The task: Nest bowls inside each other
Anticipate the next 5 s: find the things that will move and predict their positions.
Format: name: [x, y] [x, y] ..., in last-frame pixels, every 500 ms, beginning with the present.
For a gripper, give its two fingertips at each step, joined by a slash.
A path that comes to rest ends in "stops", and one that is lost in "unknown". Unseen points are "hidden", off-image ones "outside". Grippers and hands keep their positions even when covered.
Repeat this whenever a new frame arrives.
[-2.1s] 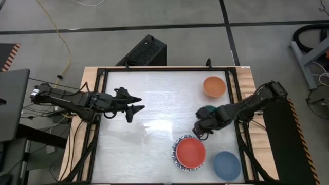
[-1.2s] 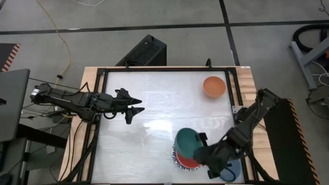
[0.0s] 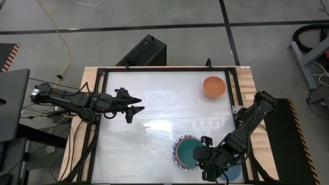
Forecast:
blue bowl: [227, 166] [227, 166] [227, 166] [227, 166] [227, 166] [227, 166] [227, 166] [226, 166] [226, 162] [227, 151] [208, 139]
robot's right gripper: [196, 166]/[196, 159] [199, 164]/[200, 159] [200, 161]/[201, 158] [199, 166]/[200, 163] [206, 161]/[207, 158] [229, 173]/[232, 171] [219, 182]/[226, 177] [218, 181]/[223, 174] [219, 177]/[219, 176] [218, 165]/[218, 165] [203, 152]/[203, 152]

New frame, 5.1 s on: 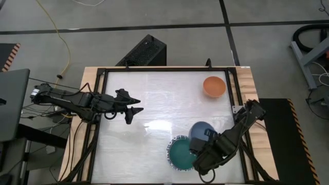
blue bowl: [203, 136] [192, 144] [188, 149] stops
robot's left gripper: [141, 102]/[144, 108] [141, 102]/[144, 108] [141, 102]/[144, 108] [140, 101]/[143, 107] [141, 102]/[143, 109] [152, 117]/[152, 125] [154, 120]/[155, 127] [154, 120]/[155, 127] [154, 120]/[154, 127] [154, 120]/[155, 127] [157, 120]/[157, 126]
robot's right gripper: [200, 151]/[200, 151] [194, 160]/[194, 160] [190, 166]/[190, 166] [189, 168]/[189, 163] [187, 167]/[188, 159] [183, 168]/[183, 162] [185, 169]/[186, 167] [179, 168]/[179, 167] [183, 167]/[184, 167] [195, 149]/[195, 149] [193, 105]/[194, 105]

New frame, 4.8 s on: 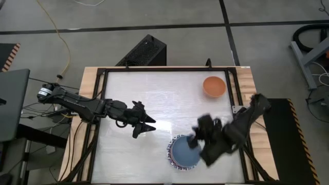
orange bowl: [214, 87] [214, 87] [214, 87] [214, 87] [211, 91] [198, 109] [185, 128] [187, 141] [189, 148] [188, 149] [187, 151]
robot's left gripper: [156, 122]/[156, 128] [157, 118]/[157, 123] [157, 118]/[157, 123] [157, 116]/[158, 121] [157, 113]/[158, 118] [152, 107]/[151, 112] [145, 103]/[145, 108] stops
robot's right gripper: [192, 128]/[193, 128] [202, 75]/[203, 75] [206, 81]/[212, 77] [203, 93]/[209, 89] [205, 95]/[206, 94] [191, 96]/[191, 96] [191, 142]/[191, 141] [197, 158]/[197, 158] [198, 163]/[198, 162] [197, 163]/[196, 162] [195, 166]/[193, 163]

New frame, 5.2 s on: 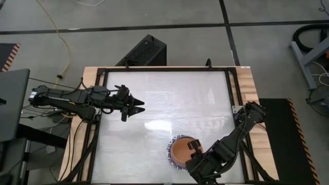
robot's left gripper: [144, 103]/[145, 109] [145, 105]/[145, 110] [145, 107]/[141, 112] [159, 78]/[164, 88] [155, 28]/[161, 32] [168, 65]/[169, 67] [144, 98]/[144, 98] [140, 116]/[140, 116] [129, 105]/[129, 105] [121, 99]/[121, 99] [126, 109]/[126, 109]
robot's right gripper: [194, 168]/[192, 163] [190, 174]/[188, 167] [186, 142]/[185, 135] [192, 116]/[191, 110] [225, 165]/[220, 161] [222, 122]/[221, 120] [190, 140]/[190, 140] [187, 158]/[187, 157] [190, 138]/[190, 138] [202, 101]/[202, 101] [205, 104]/[205, 103]

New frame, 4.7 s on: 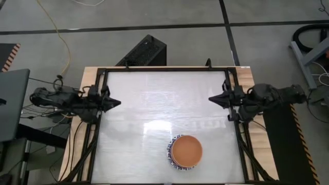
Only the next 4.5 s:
robot's left gripper: [121, 103]/[121, 103] [127, 111]/[127, 111] [129, 114]/[129, 114] stops
robot's right gripper: [205, 99]/[205, 99] [204, 105]/[204, 105] [204, 107]/[204, 107] [203, 106]/[203, 106] [202, 109]/[202, 109] stops

